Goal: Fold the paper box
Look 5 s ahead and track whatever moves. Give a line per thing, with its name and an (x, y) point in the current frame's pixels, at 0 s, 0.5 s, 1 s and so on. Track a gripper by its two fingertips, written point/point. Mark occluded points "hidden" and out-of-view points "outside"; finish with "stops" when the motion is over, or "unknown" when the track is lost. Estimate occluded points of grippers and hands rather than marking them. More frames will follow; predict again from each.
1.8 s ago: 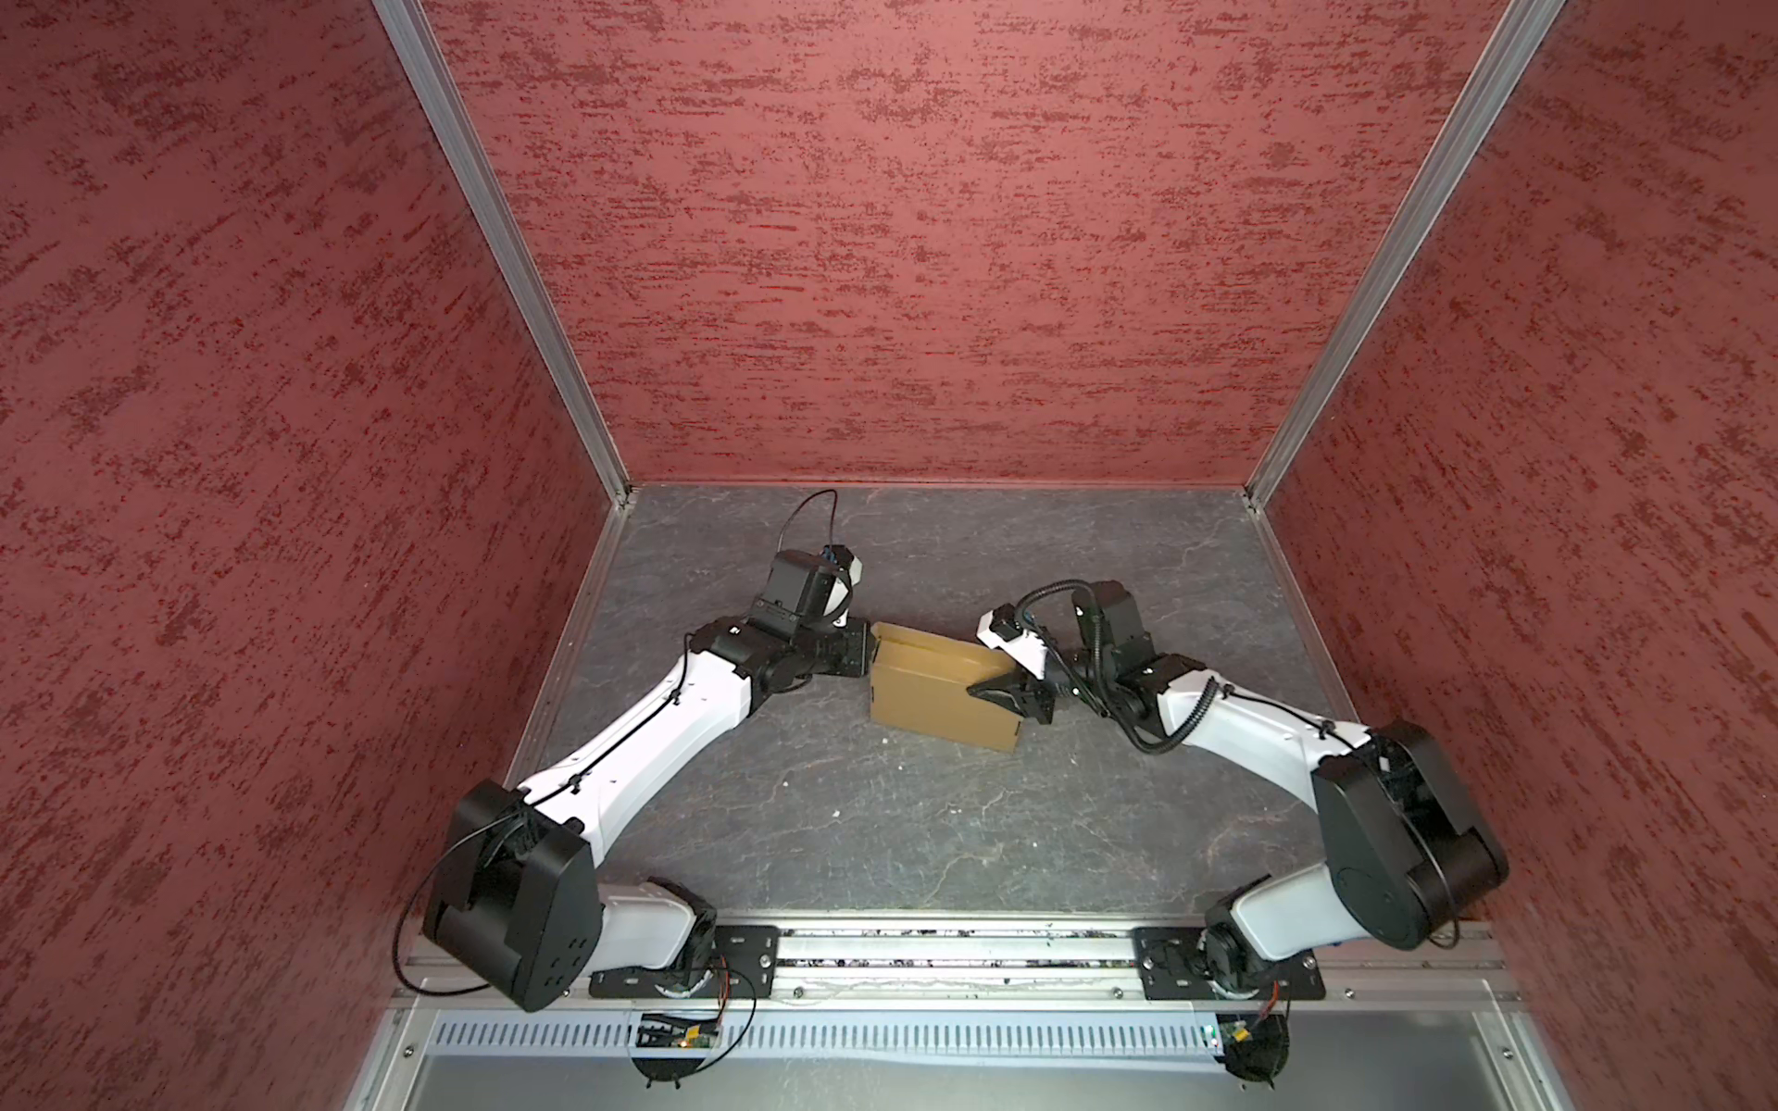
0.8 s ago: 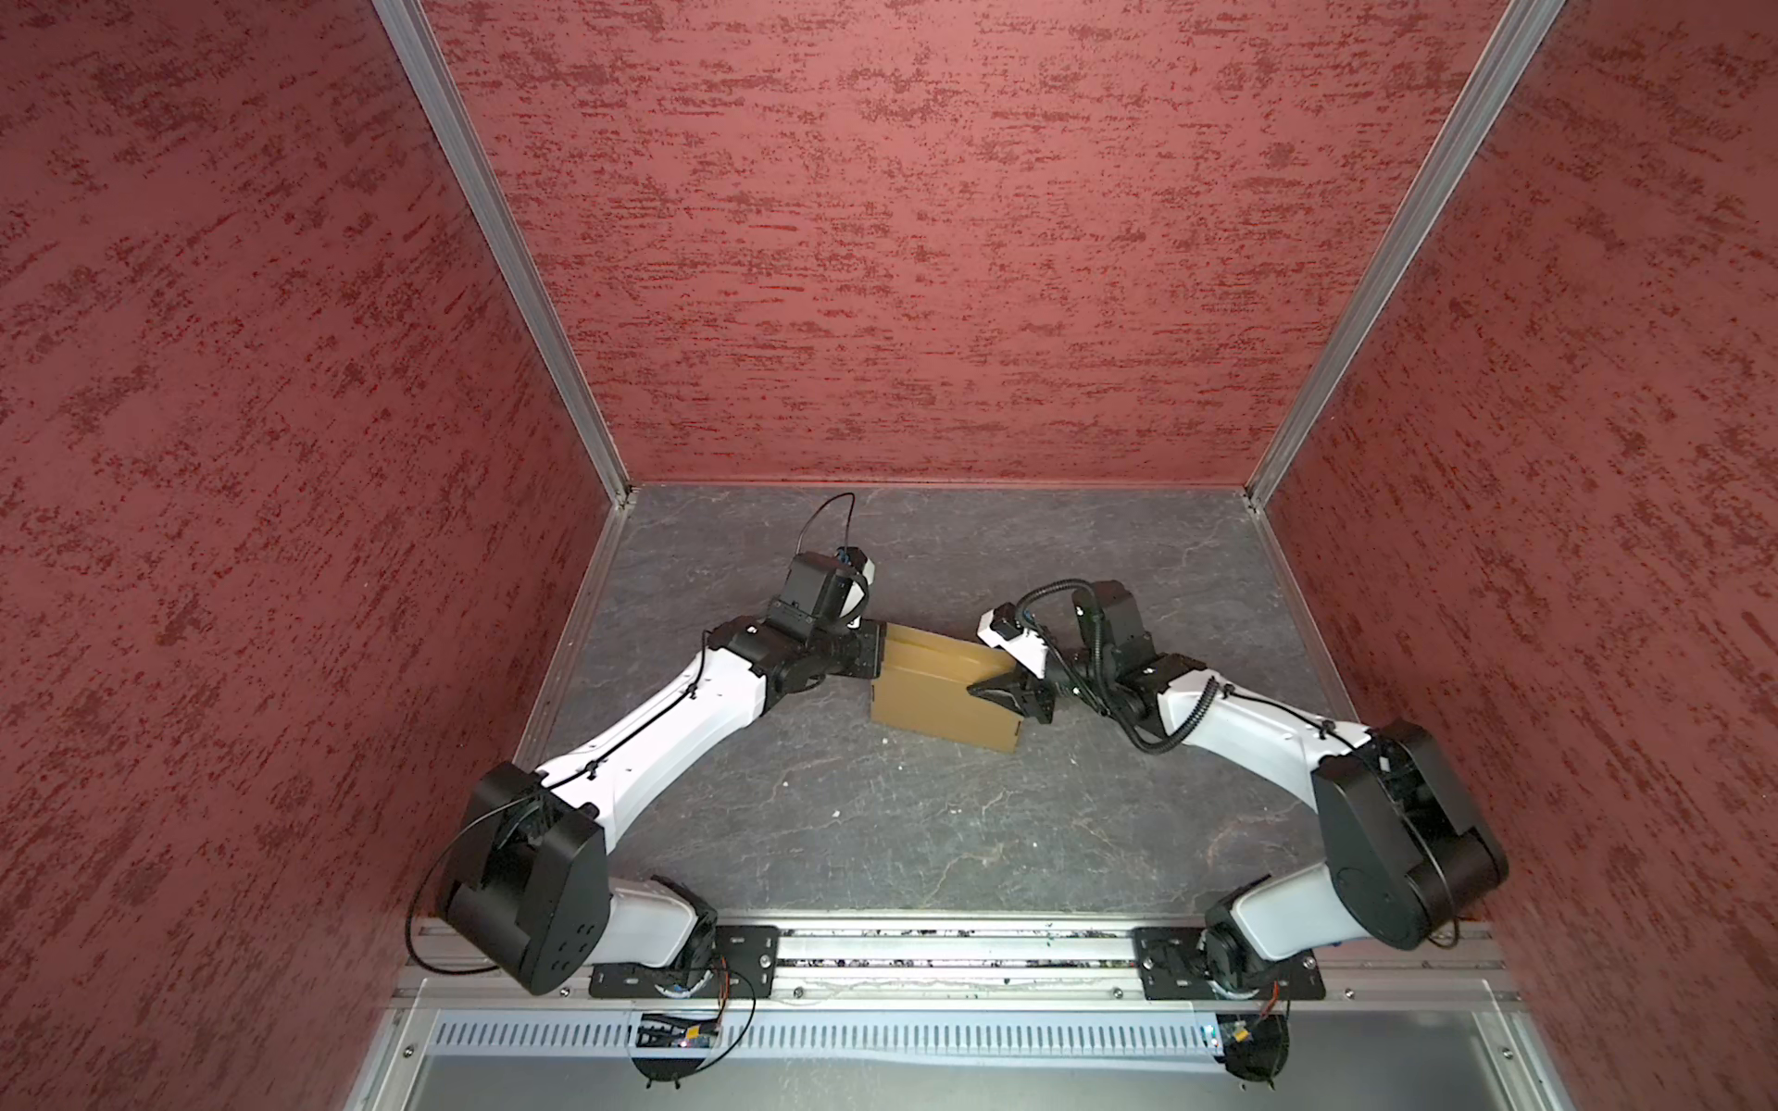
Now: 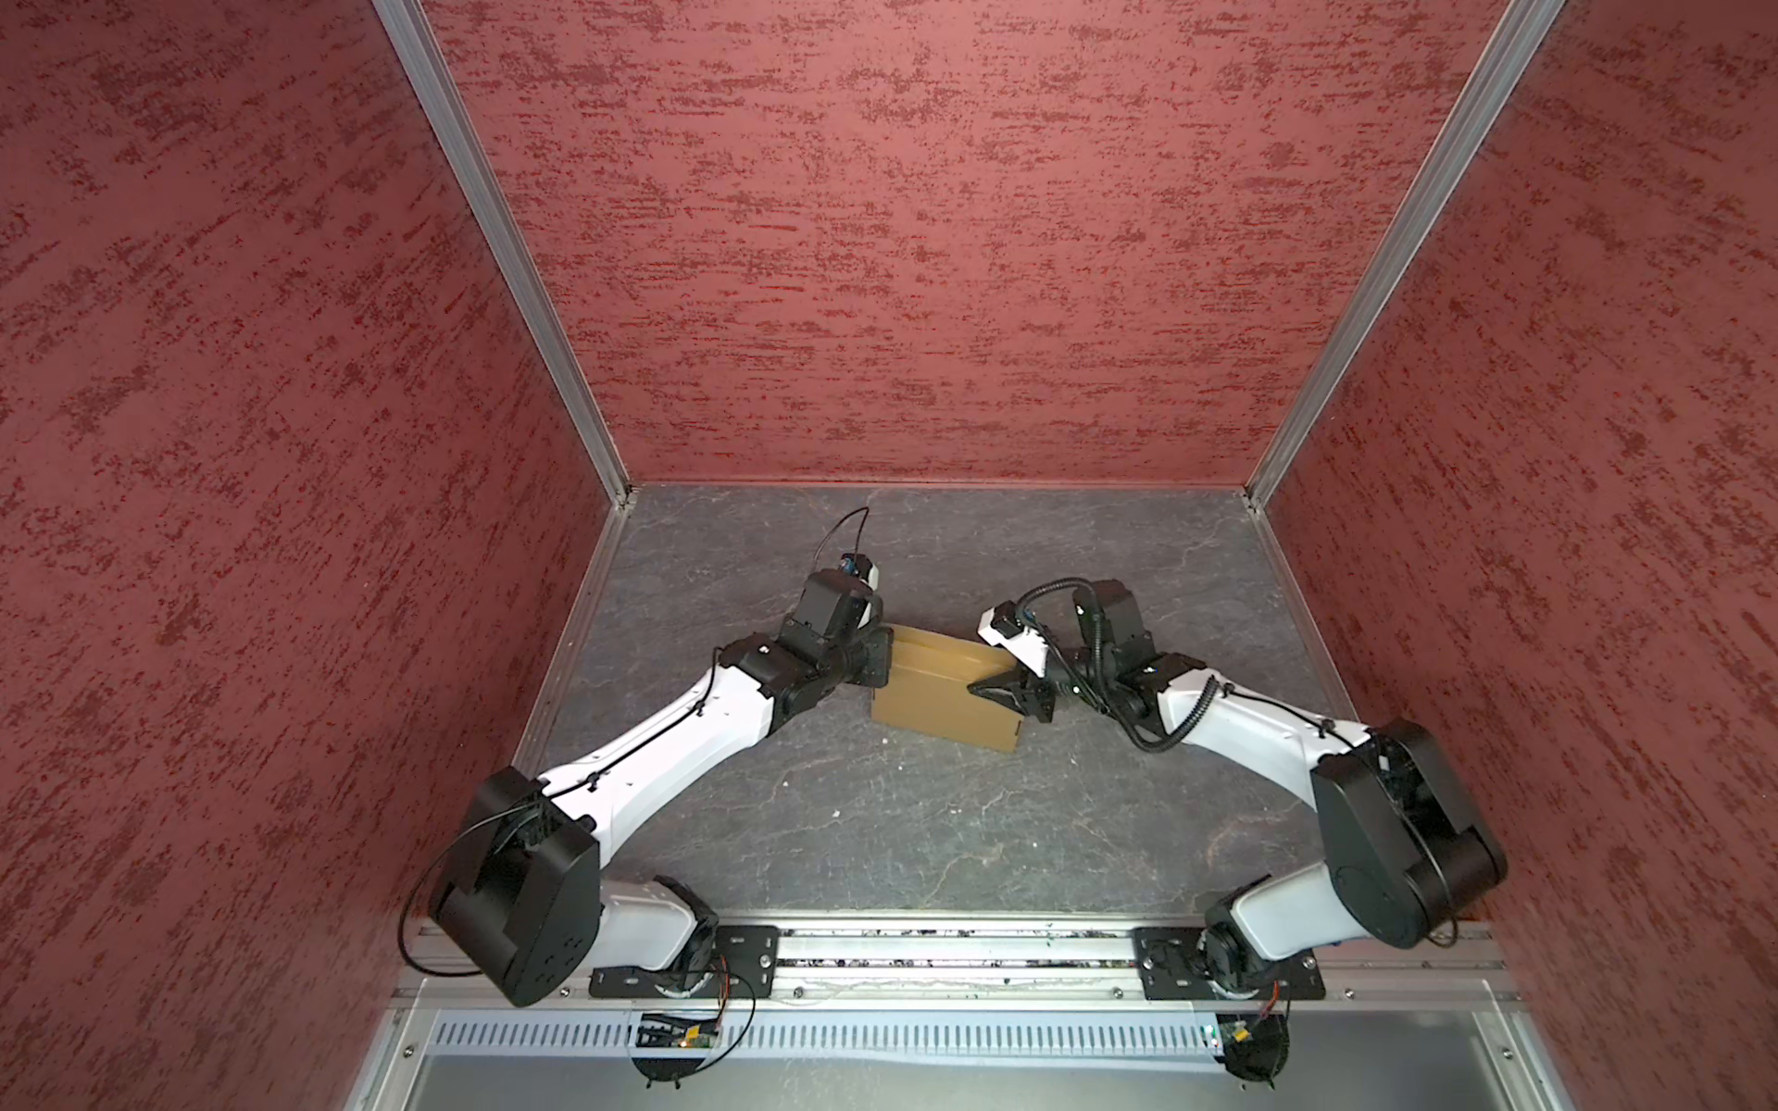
robot's right gripper: (970, 688)/(977, 666) (970, 688)/(977, 666) (969, 689)/(978, 661) (969, 691)/(983, 654) (972, 689)/(989, 647) (981, 678)/(999, 634) (1015, 635)/(1043, 592) (1065, 626)/(1091, 617) (1068, 662)/(1090, 659) (1041, 663)/(1062, 657) (1033, 669)/(1053, 663)

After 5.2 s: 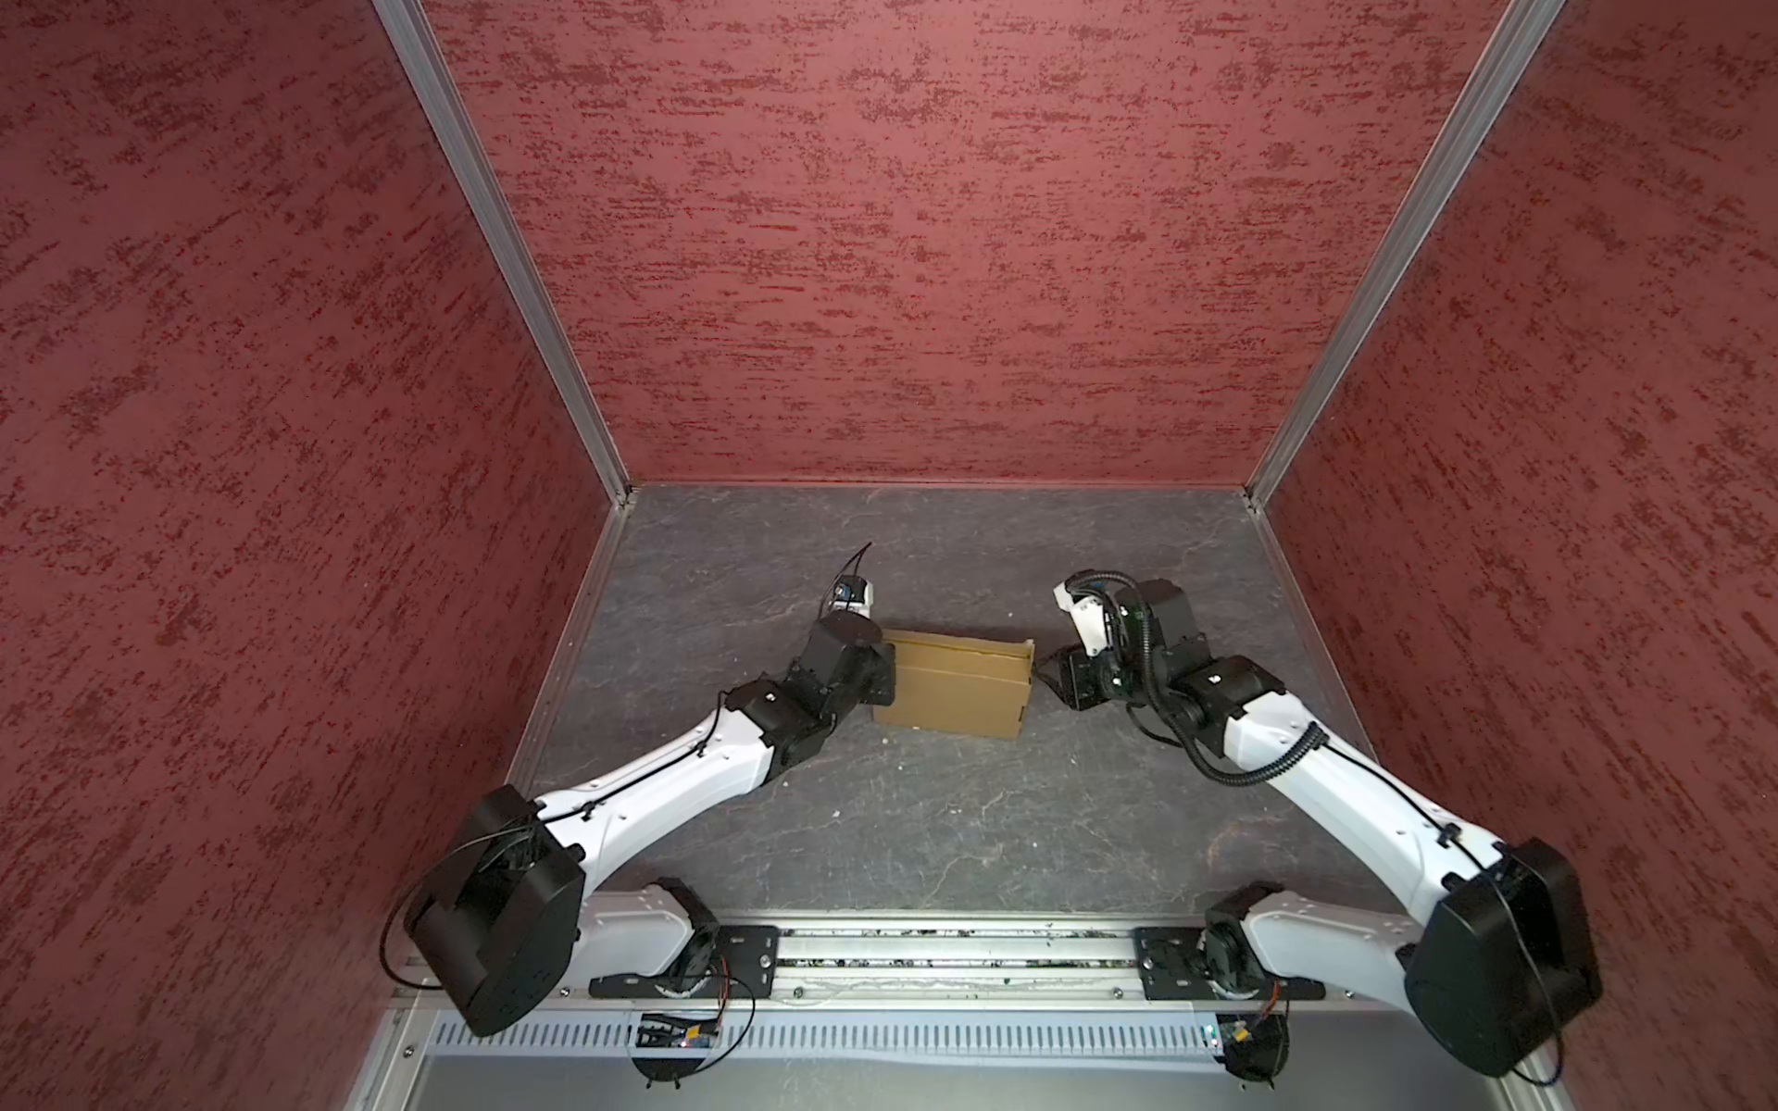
robot's right gripper: (1033, 669)/(1052, 663) (1036, 680)/(1053, 675) (1034, 676)/(1053, 669) (1028, 642)/(1046, 645) stops

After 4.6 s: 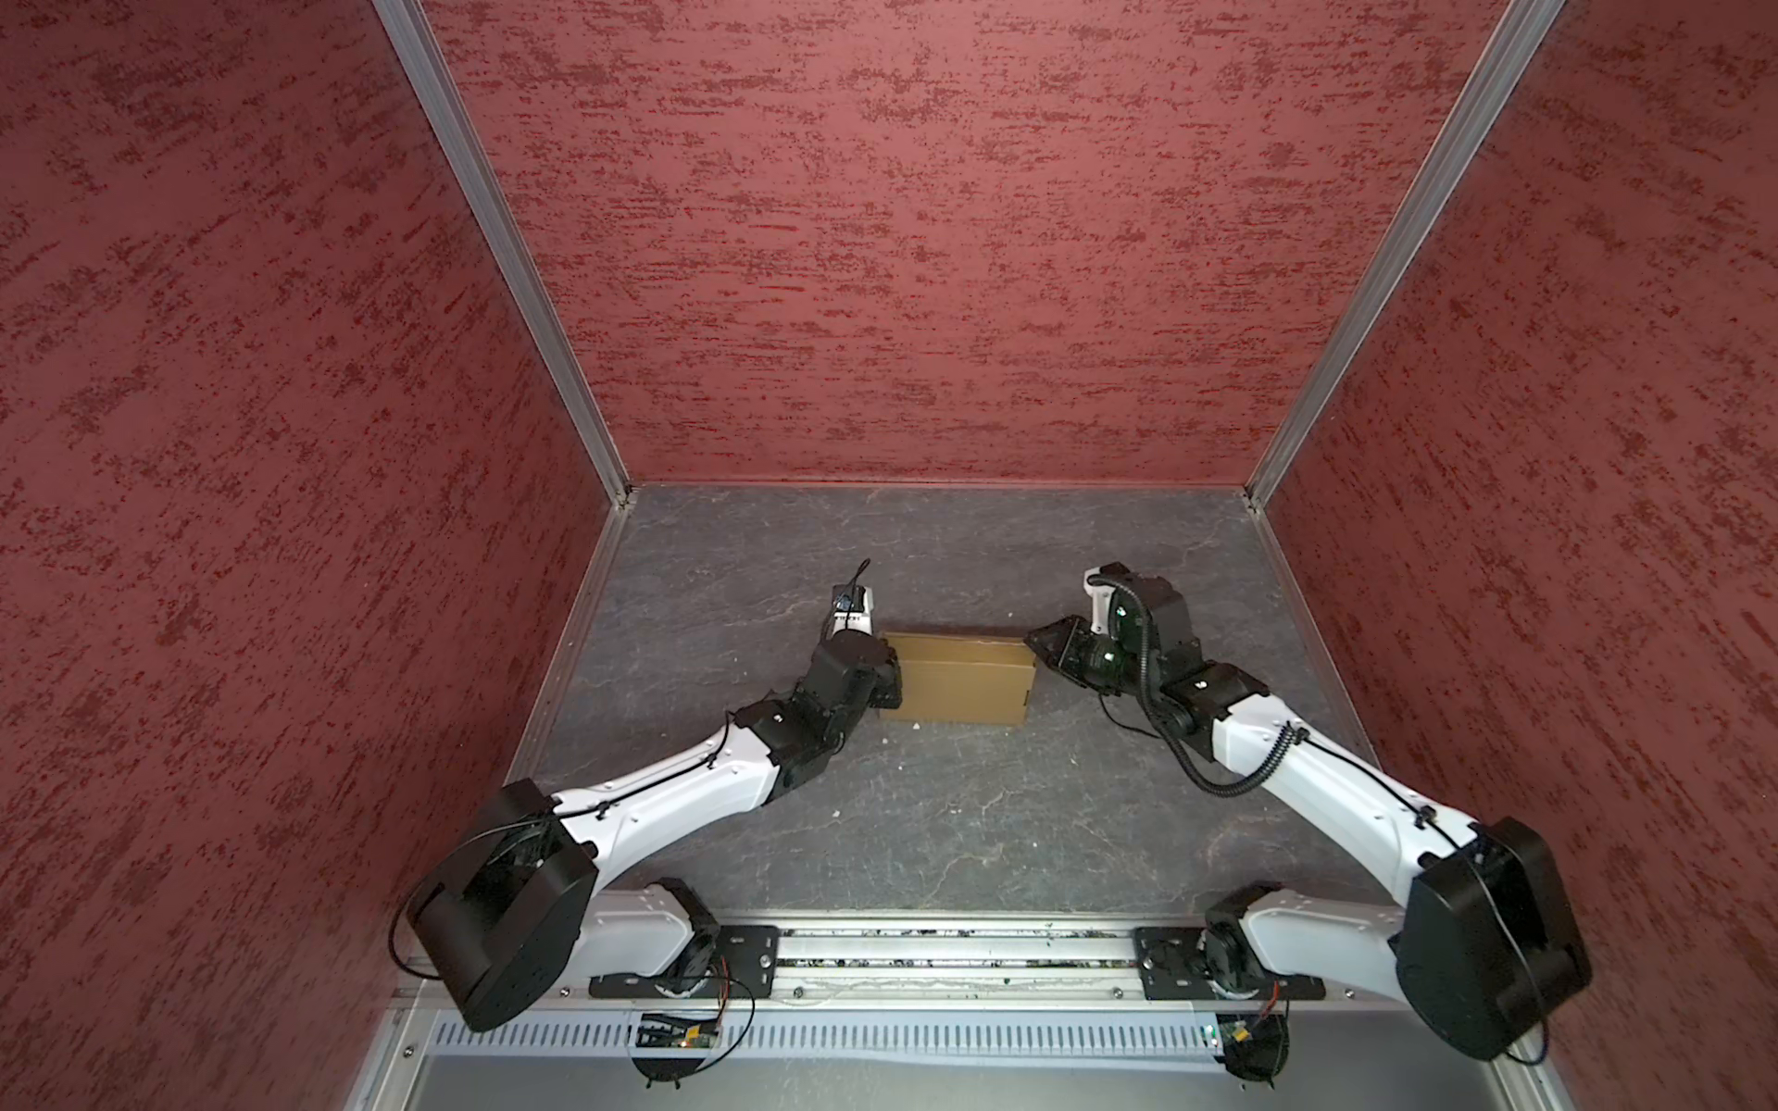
robot's left gripper: (880, 648)/(885, 648) (877, 648)/(894, 649) (871, 653)/(898, 654) (863, 661)/(897, 662) stops
robot's right gripper: (1026, 638)/(1034, 644) (1026, 641)/(1034, 647) (1023, 645)/(1031, 649) (1023, 644)/(1031, 649) (1025, 644)/(1033, 649) (1026, 642)/(1034, 648) (1027, 642)/(1041, 652) (1022, 627)/(1044, 641) (1024, 602)/(1054, 607) (1013, 637)/(1044, 608) (987, 666)/(1005, 622)

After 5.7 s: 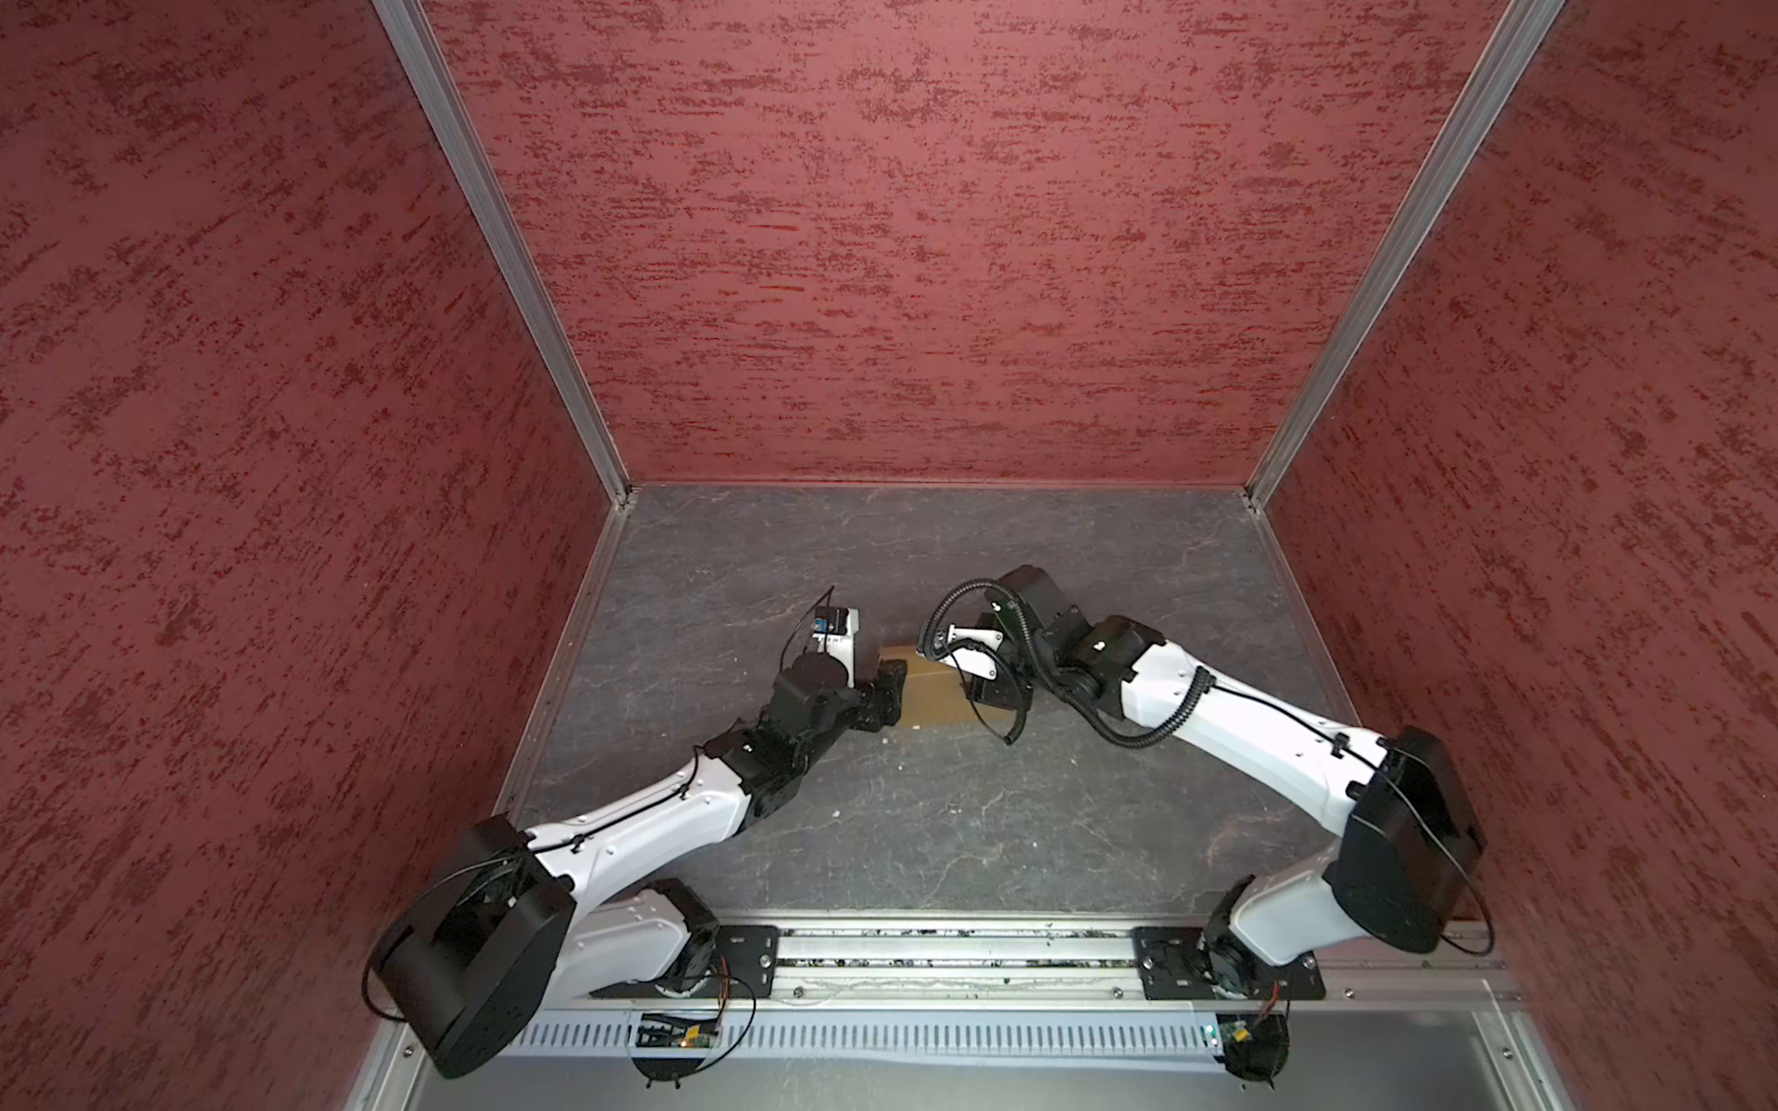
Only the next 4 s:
robot's left gripper: (851, 664)/(902, 669) (851, 664)/(902, 670) (851, 664)/(902, 670) (848, 667)/(900, 674) (833, 710)/(887, 722) (800, 669)/(857, 667) (818, 635)/(865, 624) (833, 647)/(876, 637) (835, 663)/(877, 653)

